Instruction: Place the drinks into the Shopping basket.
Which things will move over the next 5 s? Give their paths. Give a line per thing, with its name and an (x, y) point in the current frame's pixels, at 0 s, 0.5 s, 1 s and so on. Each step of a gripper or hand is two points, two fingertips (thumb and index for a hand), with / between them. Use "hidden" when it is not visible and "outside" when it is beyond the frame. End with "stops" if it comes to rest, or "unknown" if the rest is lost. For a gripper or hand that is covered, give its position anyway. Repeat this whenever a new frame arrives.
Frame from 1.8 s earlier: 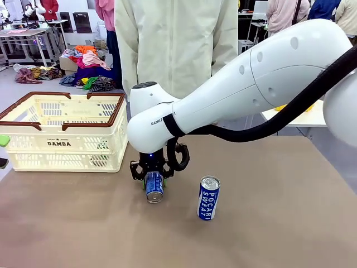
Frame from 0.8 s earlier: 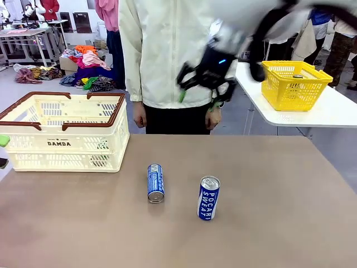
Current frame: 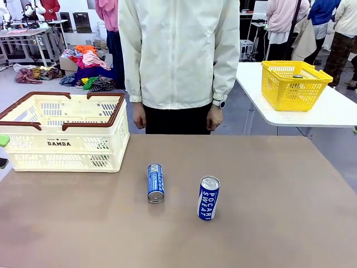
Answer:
robot's left gripper: (9, 144)/(8, 165) (9, 144)/(8, 165) (9, 144)/(8, 165) (24, 113)/(20, 140) (129, 100)/(94, 113) (172, 146)/(137, 148) (179, 158)/(146, 159) (180, 155)/(147, 159) (174, 173)/(144, 175) (172, 187)/(144, 189) (170, 186)/(144, 188)
robot's right gripper: (352, 126)/(356, 91) (354, 137)/outside stops

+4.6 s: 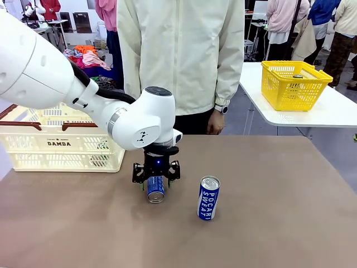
blue Pocari Sweat can: (156, 183) (156, 183) (159, 181) (163, 157) (142, 115) (146, 121) (129, 101) (76, 98) hidden hidden hidden
robot's left gripper: (171, 187)/(144, 189) (170, 187)/(146, 189) (169, 186)/(151, 188) (175, 167)/(156, 168) (159, 124)/(136, 125) (161, 129)/(139, 130) (142, 105)/(121, 108) (93, 104)/(77, 107) (75, 126)/(59, 128) (84, 135)/(68, 137) (87, 135)/(70, 137)

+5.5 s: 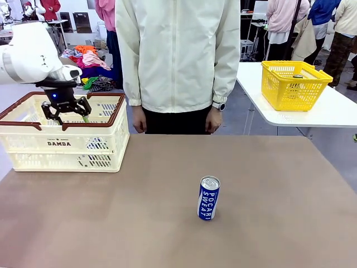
green soda can: (296, 88) (296, 88) (296, 88) (296, 88) (296, 88) (296, 88) (296, 88) (296, 88) (296, 88) (299, 48) hidden
hand on the left: (146, 131)/(142, 132) (145, 127)/(142, 129) (146, 127)/(142, 129) (144, 127)/(141, 128) (144, 127)/(141, 129) (156, 128)/(153, 130) (171, 130)/(168, 132) (186, 131)/(182, 134) (178, 131)/(175, 134) outside (142, 126)/(138, 128)
hand on the right: (206, 130)/(209, 133) (205, 127)/(209, 130) (206, 127)/(209, 130) (205, 128)/(208, 131) (204, 127)/(208, 130) (229, 104)/(233, 104) (260, 74)/(265, 72) (292, 44)/(296, 39) (291, 75)/(299, 74) (293, 45)/(301, 32) (219, 97)/(224, 97)
robot's left gripper: (88, 125)/(64, 128) (87, 91)/(61, 103) (50, 93)/(40, 124) (44, 114)/(45, 143) (43, 108)/(43, 139) (43, 108)/(43, 139) (48, 106)/(45, 137) (137, 102)/(104, 122) (209, 142)/(170, 143) (244, 169)/(205, 176) (235, 165)/(195, 171)

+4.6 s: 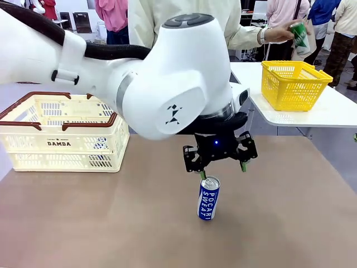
green soda can: (300, 38) hidden hidden (146, 202) (148, 203) stops
hand on the left: outside (142, 126)/(138, 128) (141, 122)/(139, 125) (141, 119)/(139, 121) (149, 124)/(147, 127) (155, 125)/(153, 128) (150, 121)/(147, 124) outside outside (141, 116)/(139, 119) (142, 116)/(139, 118)
hand on the right: (293, 36)/(301, 21) (201, 112)/(204, 117) (189, 126)/(186, 127) (178, 141)/(168, 137) (217, 132)/(218, 133) (215, 132)/(219, 134) (221, 130)/(225, 132) outside outside outside outside
robot's left gripper: (245, 169)/(206, 176) (219, 155)/(180, 163) (72, 105)/(43, 134) outside (25, 111)/(7, 150) (153, 102)/(116, 127) (192, 144)/(153, 150) (228, 177)/(189, 176) (229, 181)/(193, 177) (232, 191)/(197, 188) (230, 193)/(196, 190)

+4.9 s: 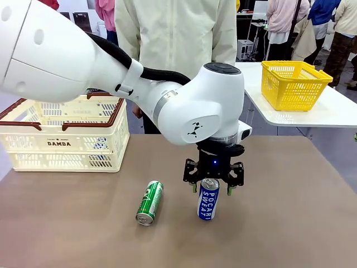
blue Pocari Sweat can: (208, 198) (208, 198) (208, 198) (195, 147) (171, 119) (146, 98) (120, 76) (57, 84) (51, 102) (53, 112) (60, 119)
robot's left gripper: (231, 193)/(197, 190) (222, 193)/(199, 191) (220, 194)/(201, 192) (209, 143)/(188, 144) (188, 114)/(165, 118) (192, 114)/(170, 118) (127, 68)/(109, 73) (63, 78)/(46, 83) (55, 104)/(39, 110) (55, 101)/(38, 107) (73, 114)/(58, 116)

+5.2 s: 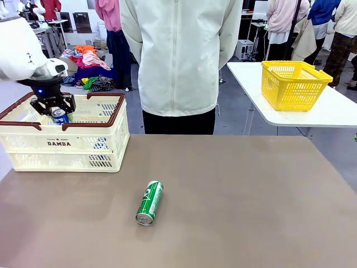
blue Pocari Sweat can: (63, 125) (62, 133) (65, 136) stops
robot's left gripper: (72, 120)/(58, 122) (70, 129)/(55, 130) (74, 124)/(52, 126) (75, 114)/(51, 118) (54, 72)/(40, 93) (13, 82)/(21, 112) (13, 79)/(21, 110) (13, 79)/(21, 109) (13, 79)/(21, 109) (22, 72)/(28, 103) (83, 86)/(74, 110)

